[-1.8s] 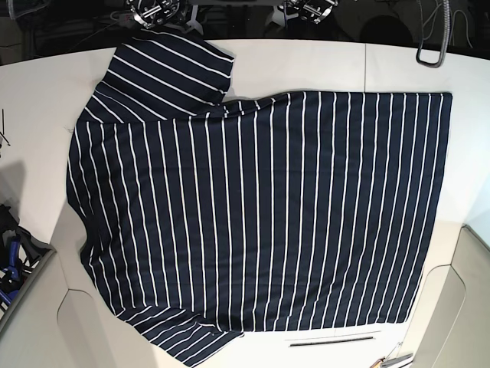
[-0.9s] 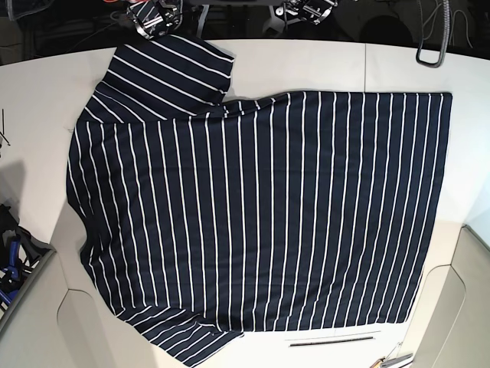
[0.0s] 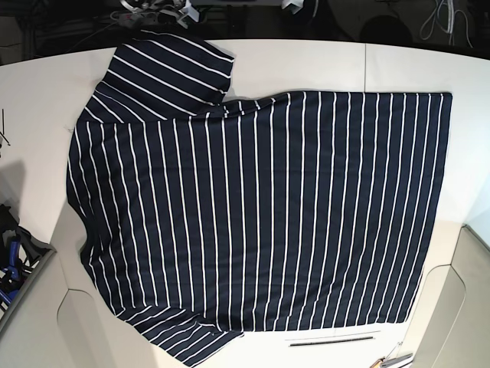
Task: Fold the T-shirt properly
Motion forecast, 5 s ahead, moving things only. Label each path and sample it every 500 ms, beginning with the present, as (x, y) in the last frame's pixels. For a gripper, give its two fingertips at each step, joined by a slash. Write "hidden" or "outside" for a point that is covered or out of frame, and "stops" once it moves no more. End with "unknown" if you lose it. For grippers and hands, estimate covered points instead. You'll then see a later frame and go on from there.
robot's left gripper: outside outside outside outside (424, 21)/(402, 13) (429, 41)/(405, 31) (434, 64)/(410, 56) (449, 76)/(423, 70) (469, 100)/(446, 99) (467, 100)/(447, 102) (443, 100)/(422, 99)
robot's right gripper: outside outside outside (174, 17)/(171, 19) (119, 57)/(98, 68) (103, 68)/(81, 74) (114, 68)/(93, 72) (132, 76)/(112, 77) (134, 75)/(115, 76) (134, 75)/(115, 76) (141, 70)/(123, 71)

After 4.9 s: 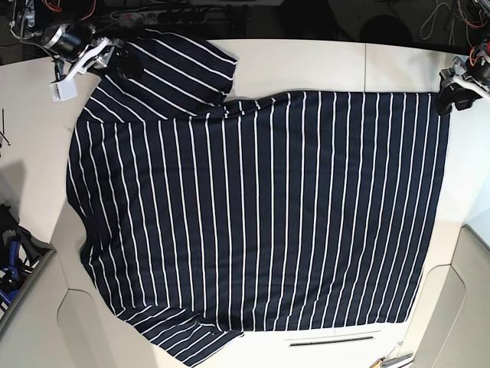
navy striped T-shirt: (247, 203) (247, 203) (247, 203) (247, 206) (247, 215) (247, 226) (247, 236) (247, 243) (249, 247) stops
robot's left gripper: (446, 101)/(425, 102) (433, 99)/(428, 98) (432, 103)/(431, 103) (446, 130)/(445, 129) (458, 150)/(456, 150) (444, 167)/(442, 166) (432, 194)/(431, 193) (441, 213)/(439, 213) (435, 216)/(433, 216) (435, 213)/(422, 212) (462, 203)/(443, 210)
robot's right gripper: (140, 70)/(122, 71) (138, 69)/(125, 70) (132, 67)/(131, 67) (101, 85)/(100, 86) (90, 120)/(89, 120) (84, 149)/(83, 149) (82, 183)/(82, 182) (125, 230)/(124, 230) (124, 239)/(123, 239) (130, 236)/(116, 230) (95, 245)/(84, 236)

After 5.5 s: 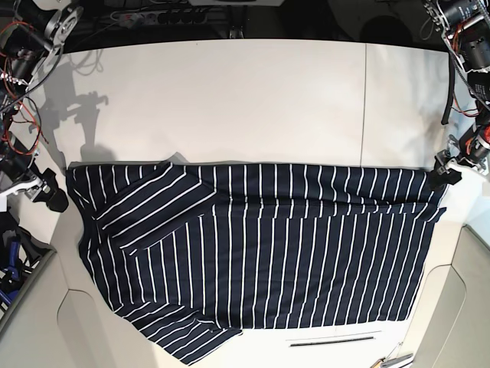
navy striped T-shirt: (249, 247) (249, 247) (249, 247) (251, 247) (253, 241) (256, 219) (256, 195) (245, 179) (239, 170) stops
robot's left gripper: (447, 182)/(431, 191) (439, 184)/(423, 193) (435, 185)/(419, 194) (427, 186)/(426, 187) (435, 188)/(434, 188) (452, 155)/(451, 156) (450, 128)/(448, 128) (438, 111)/(436, 111) (440, 106)/(428, 106) (473, 113)/(459, 114) outside/(474, 159)
robot's right gripper: (65, 213)/(54, 203) (82, 192)/(69, 181) (106, 197)/(92, 187) (102, 188)/(101, 188) (100, 189)/(99, 188) (97, 157)/(96, 156) (95, 122)/(93, 122) (67, 106)/(65, 105) (70, 105)/(59, 102) (19, 130)/(7, 126) (14, 201)/(2, 196)

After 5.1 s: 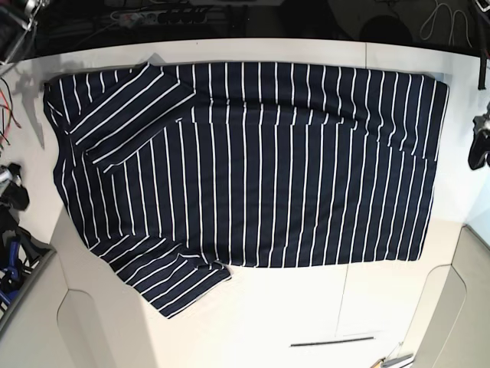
navy striped T-shirt: (239, 170) (239, 170) (239, 170) (239, 170) (239, 170) (239, 170) (239, 170) (238, 170) (235, 168) (231, 161) (229, 155)
robot's left gripper: (488, 166)/(470, 167) (465, 210)/(443, 215) (451, 219)/(431, 229) (432, 221)/(412, 232) (417, 226)/(397, 237) (413, 227)/(394, 238) (411, 228)/(394, 237) (397, 232)/(396, 233) (412, 243)/(411, 243) (423, 224)/(423, 225) (417, 196)/(416, 196)
robot's right gripper: (26, 210)/(14, 204) (55, 247)/(43, 240) (64, 233)/(49, 223) (79, 233)/(65, 221) (93, 238)/(79, 226) (104, 239)/(90, 229) (99, 235)/(90, 229) (96, 230)/(95, 230) (85, 245)/(84, 244) (64, 236)/(64, 235) (65, 199)/(65, 198)

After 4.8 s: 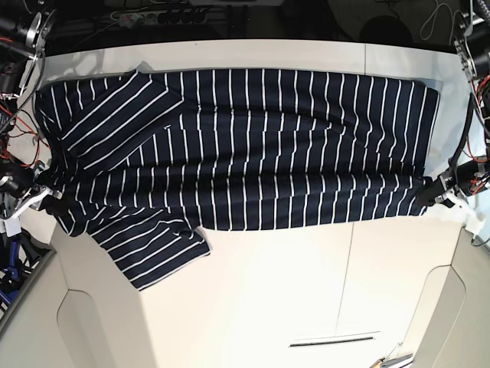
navy striped T-shirt: (229, 157) (229, 152) (229, 152) (229, 152) (229, 152) (230, 149) (232, 137) (231, 128) stops
robot's left gripper: (419, 201)/(418, 201) (416, 196)/(416, 196) (417, 193)/(416, 194) (417, 194)/(416, 194) (413, 195)/(413, 195) (425, 213)/(424, 213) (428, 190)/(427, 190) (432, 164)/(431, 163) (429, 145)/(428, 144) (428, 137)/(427, 136) (428, 137)/(427, 137)
robot's right gripper: (66, 214)/(65, 214) (68, 194)/(54, 189) (46, 240)/(31, 233) (96, 229)/(79, 225) (98, 220)/(97, 220) (91, 238)/(90, 237) (65, 204)/(65, 204) (61, 178)/(61, 178) (62, 168)/(62, 168) (49, 208)/(36, 202) (87, 224)/(72, 218)

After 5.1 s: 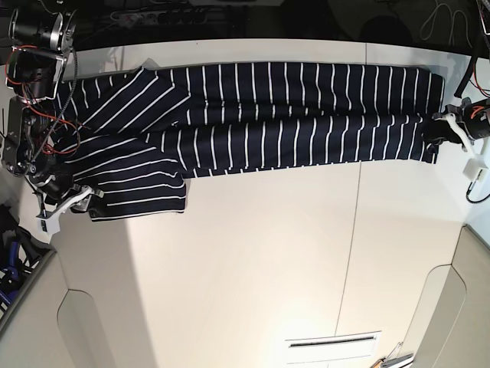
robot's left gripper: (426, 137)/(425, 137) (419, 136)/(418, 136) (423, 142)/(422, 141) (423, 139)/(422, 138) (431, 137)/(430, 137) (436, 132)/(429, 130) (452, 123)/(441, 123) (461, 129)/(442, 131) (443, 126)/(421, 123) (443, 121)/(422, 120) (428, 115)/(413, 115)
robot's right gripper: (102, 216)/(86, 212) (109, 209)/(108, 209) (100, 220)/(99, 220) (92, 165)/(91, 165) (74, 141)/(74, 141) (81, 137)/(61, 138) (38, 174)/(27, 172) (80, 163)/(80, 163) (115, 148)/(115, 148) stops

